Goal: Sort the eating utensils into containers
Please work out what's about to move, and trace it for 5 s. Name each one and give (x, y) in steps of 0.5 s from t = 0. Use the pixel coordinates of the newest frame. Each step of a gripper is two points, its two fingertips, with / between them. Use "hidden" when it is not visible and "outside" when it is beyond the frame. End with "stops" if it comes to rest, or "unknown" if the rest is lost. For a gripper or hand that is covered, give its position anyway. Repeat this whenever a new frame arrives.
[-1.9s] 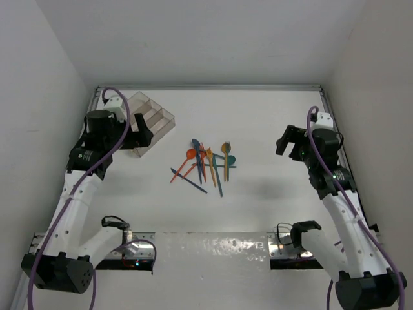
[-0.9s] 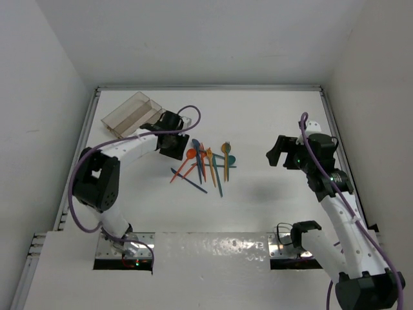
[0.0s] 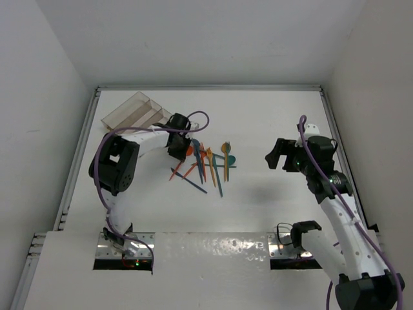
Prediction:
red-orange spoon: (181, 163) (165, 120) hidden hidden (128, 118) stops
robot's left gripper: (183, 160)/(185, 161) (166, 114)/(167, 114) (133, 98)/(134, 99) (123, 99)/(124, 100) (125, 103)/(133, 108) (166, 85)/(178, 87) (189, 163)/(199, 161) (190, 164)/(202, 162) (189, 165)/(201, 165) (183, 169)/(195, 169) (180, 172)/(193, 172)
robot's right gripper: (267, 156)/(290, 157) (264, 157)/(285, 157) (247, 162)/(267, 157) (247, 165)/(267, 161) (247, 165)/(268, 161) (251, 163)/(270, 161) (255, 165)/(267, 165) (248, 167)/(254, 168) (238, 166)/(244, 167) (233, 160)/(239, 161) (233, 158)/(236, 158)

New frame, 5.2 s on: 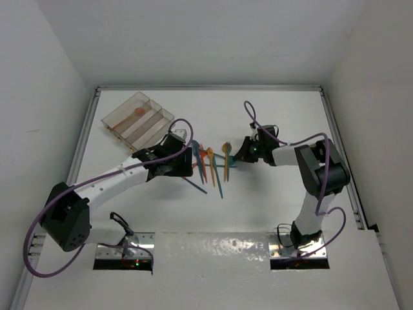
teal spoon: (219, 157) (229, 157) (242, 166) (254, 166) (243, 164) (233, 168) (232, 167) (219, 147) hidden hidden hidden
yellow-orange spoon: (226, 161) (235, 151) (237, 140) stops
teal fork: (228, 161) (234, 163) (232, 169) (221, 169) stops
robot's left gripper: (179, 172)/(192, 172) (178, 172)/(191, 173) (181, 169)/(193, 171) (188, 165)/(200, 169) (203, 155)/(211, 164) (224, 158)/(227, 171) (228, 170)/(228, 173) (220, 153)/(221, 156) (155, 112)/(157, 113) (126, 109)/(128, 110) (125, 107)/(126, 108)
robot's right gripper: (234, 158)/(235, 158) (245, 153)/(245, 153) (260, 164)/(260, 164) (274, 163)/(275, 163) (263, 160)/(263, 160) (253, 164)/(253, 164) (250, 162)/(251, 162) (246, 161)/(260, 157) (251, 165)/(268, 164) (249, 164)/(265, 163) (248, 169)/(263, 168)

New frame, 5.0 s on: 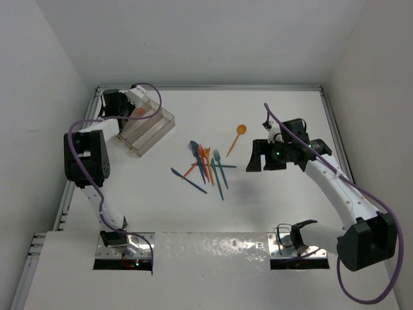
robot's left gripper: (125, 107)/(126, 108) (124, 108)/(126, 110) (122, 108)/(126, 110) (121, 102)/(127, 105) (151, 89)/(157, 88) (189, 143)/(194, 140) (191, 144)/(196, 142) (191, 144)/(195, 142) (191, 144)/(195, 142) (199, 151)/(200, 150) (197, 151)/(199, 151)
robot's right gripper: (248, 169)/(263, 168) (247, 171)/(262, 170) (246, 171)/(261, 171) (246, 171)/(262, 171) (250, 167)/(266, 168) (252, 171)/(268, 172) (252, 172)/(268, 173) (252, 172)/(268, 173) (252, 174)/(268, 175) stops

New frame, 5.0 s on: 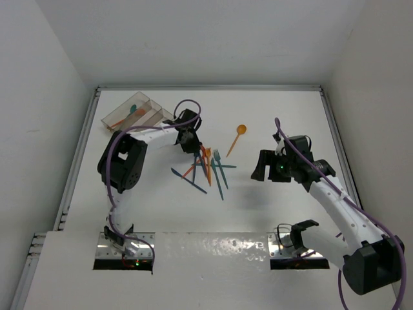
dark blue spoon: (201, 162) (203, 161) (203, 160) (196, 145) (183, 156) (181, 147) (138, 112) hidden hidden (130, 119) (130, 121)
red-orange fork: (205, 163) (206, 163) (206, 161) (201, 153) (190, 164) (187, 162) stops
robot's left gripper: (197, 151)/(199, 151) (198, 152)/(200, 151) (198, 151)/(200, 150) (194, 133)/(195, 132) (181, 147)/(182, 147) (182, 139)/(183, 139) (143, 103)/(144, 103) (124, 91)/(125, 92) (128, 101)/(129, 102) (128, 103)/(133, 107) (129, 89)/(138, 92)

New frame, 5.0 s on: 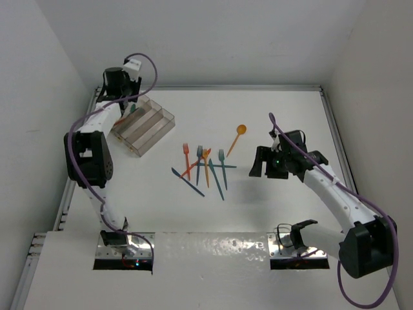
yellow-orange spoon: (237, 140) (237, 140) (237, 140) (237, 140) (237, 140) (237, 138) (208, 112) (143, 88) hidden (129, 111) (132, 116)
robot's left gripper: (129, 89)/(138, 92) (210, 96)/(217, 97) (238, 138)/(244, 140) (235, 137)/(241, 139) (235, 139)/(240, 141) (237, 139)/(238, 139) (217, 100)/(218, 101) (133, 91)/(134, 92) (126, 101)/(127, 102) (127, 109)/(130, 111) (125, 96)/(132, 98)
robot's right gripper: (251, 174)/(267, 175) (255, 167)/(272, 170) (261, 172)/(278, 175) (262, 175)/(279, 178) (262, 176)/(280, 179) (262, 175)/(280, 179) (263, 175)/(280, 178) (256, 174)/(273, 176) (251, 175)/(268, 177) stops

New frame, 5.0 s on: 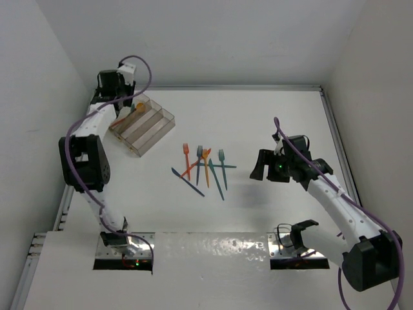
red-orange fork: (187, 161) (187, 161) (187, 161) (185, 155) (178, 138) hidden (141, 125) (140, 129) stops
robot's left gripper: (125, 96)/(132, 98) (171, 117)/(179, 117) (183, 152)/(190, 151) (186, 157)/(187, 156) (177, 123)/(179, 123) (137, 101)/(139, 101) (141, 112)/(144, 116) (146, 103)/(153, 105) (197, 145)/(201, 145) (200, 163)/(204, 164) (198, 164)/(202, 164)
robot's right gripper: (251, 176)/(268, 177) (251, 176)/(267, 177) (252, 179)/(268, 180) (252, 180)/(268, 181) (252, 180)/(268, 181) (251, 180)/(268, 182) (251, 178)/(267, 180) (251, 178)/(267, 179) (252, 180)/(268, 181) (253, 183)/(269, 184) (253, 185)/(269, 186)

